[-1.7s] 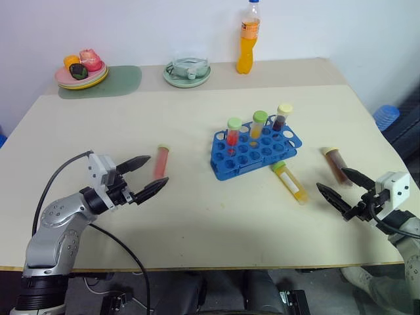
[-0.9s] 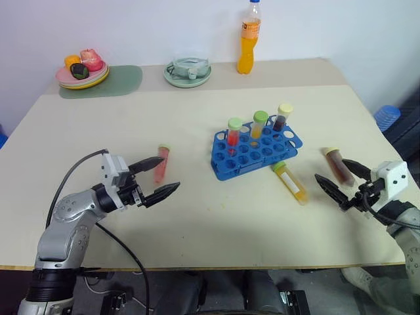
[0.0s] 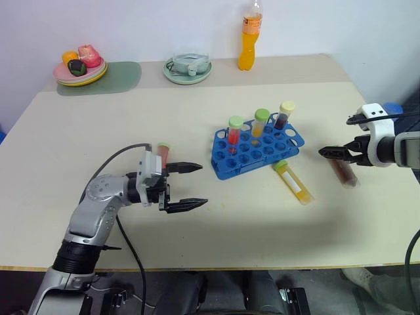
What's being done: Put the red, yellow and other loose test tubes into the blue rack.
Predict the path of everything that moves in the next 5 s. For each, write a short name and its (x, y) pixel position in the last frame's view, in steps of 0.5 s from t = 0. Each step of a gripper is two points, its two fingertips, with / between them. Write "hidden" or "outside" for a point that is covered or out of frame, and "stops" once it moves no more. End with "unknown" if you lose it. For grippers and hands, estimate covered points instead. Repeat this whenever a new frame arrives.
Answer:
brown test tube with cream cap: (342, 167) (343, 166) (344, 165) (345, 163) (330, 144) (308, 125) (302, 127) (296, 124) (289, 124) (284, 128) (286, 132)
yellow test tube with green cap: (294, 182) (293, 182) (291, 182) (290, 181) (291, 181) (288, 180) (282, 178) stops
red test tube with light green cap: (161, 163) (161, 163) (160, 162) (159, 162) (160, 162) (157, 164) (150, 167) stops
left gripper: (203, 167)/(209, 200) (203, 170)/(210, 203) (204, 173)/(211, 206) (205, 175)/(212, 208) (206, 173)/(213, 206) (204, 170)/(211, 203) (204, 168)/(209, 200) (201, 169)/(207, 201) (201, 170)/(207, 202) (202, 169)/(208, 201) (204, 169)/(212, 200)
right gripper: (318, 152)/(343, 146) (323, 155)/(343, 148) (327, 158)/(342, 150) (330, 159)/(341, 151) (317, 138)/(332, 133) (300, 117)/(319, 117) (295, 119)/(313, 121) (291, 115)/(308, 118) (284, 116)/(303, 118) (275, 122)/(299, 118) (270, 129)/(298, 118)

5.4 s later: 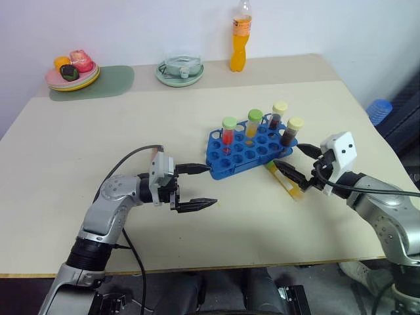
yellow test tube with green cap: (284, 180) (286, 180) (285, 180) (286, 180) (282, 177) (255, 163) (263, 142) (266, 130) (261, 134) (260, 138) (261, 142)
left gripper: (211, 168)/(218, 200) (213, 170)/(219, 201) (209, 174)/(217, 206) (207, 174)/(216, 206) (204, 170)/(215, 200) (197, 157)/(212, 184) (197, 157)/(211, 182) (196, 156)/(211, 182) (195, 158)/(210, 184) (194, 157)/(209, 182) (185, 146)/(203, 167)
right gripper: (273, 160)/(297, 145) (276, 171)/(300, 159) (269, 174)/(290, 164) (271, 175)/(289, 165) (270, 173)/(281, 165) (244, 161)/(257, 151) (254, 136)/(270, 131) (258, 122)/(275, 120) (253, 127)/(270, 126) (250, 133)/(270, 130) (250, 149)/(276, 135)

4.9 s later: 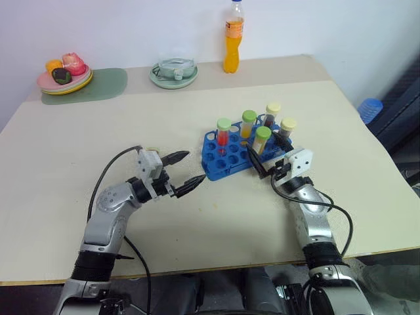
brown test tube with cream cap: (283, 133) (288, 134) (291, 134) (291, 134) (294, 134) stops
yellow test tube with green cap: (260, 142) (264, 142) (266, 143) (266, 143) (270, 142) stops
red test tube with light green cap: (151, 167) (154, 166) (156, 165) (156, 165) (158, 164) (160, 162) (145, 144) (193, 128) (217, 131) (232, 131) (240, 140)
left gripper: (190, 152)/(206, 175) (164, 126)/(188, 135) (171, 129)/(178, 135) (169, 142)/(156, 149) (173, 150)/(148, 160) (171, 149)/(154, 158) (155, 138)/(144, 142) (193, 121)/(201, 128) (213, 121)/(225, 129) (230, 121)/(241, 129) (238, 130)/(249, 138)
right gripper: (246, 144)/(273, 132) (264, 170)/(289, 150) (254, 158)/(271, 132) (259, 173)/(270, 144) (260, 176)/(271, 148) (259, 178)/(271, 150) (260, 179)/(272, 152) (268, 186)/(282, 161) (273, 197)/(293, 177) (274, 195)/(298, 178) (272, 194)/(296, 178)

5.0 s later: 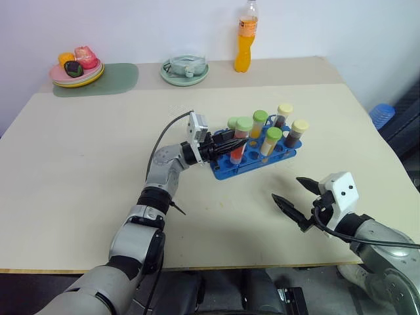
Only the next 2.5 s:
red test tube with light green cap: (240, 140) (248, 140) (246, 142) (243, 150) stops
left gripper: (238, 130)/(249, 138) (245, 132)/(257, 141) (243, 134)/(258, 147) (238, 130)/(249, 143) (201, 137)/(213, 150) (171, 150)/(184, 160)
right gripper: (272, 194)/(296, 178) (272, 193)/(297, 177) (272, 193)/(297, 177) (274, 189)/(298, 173) (284, 177)/(308, 162) (293, 170)/(318, 157)

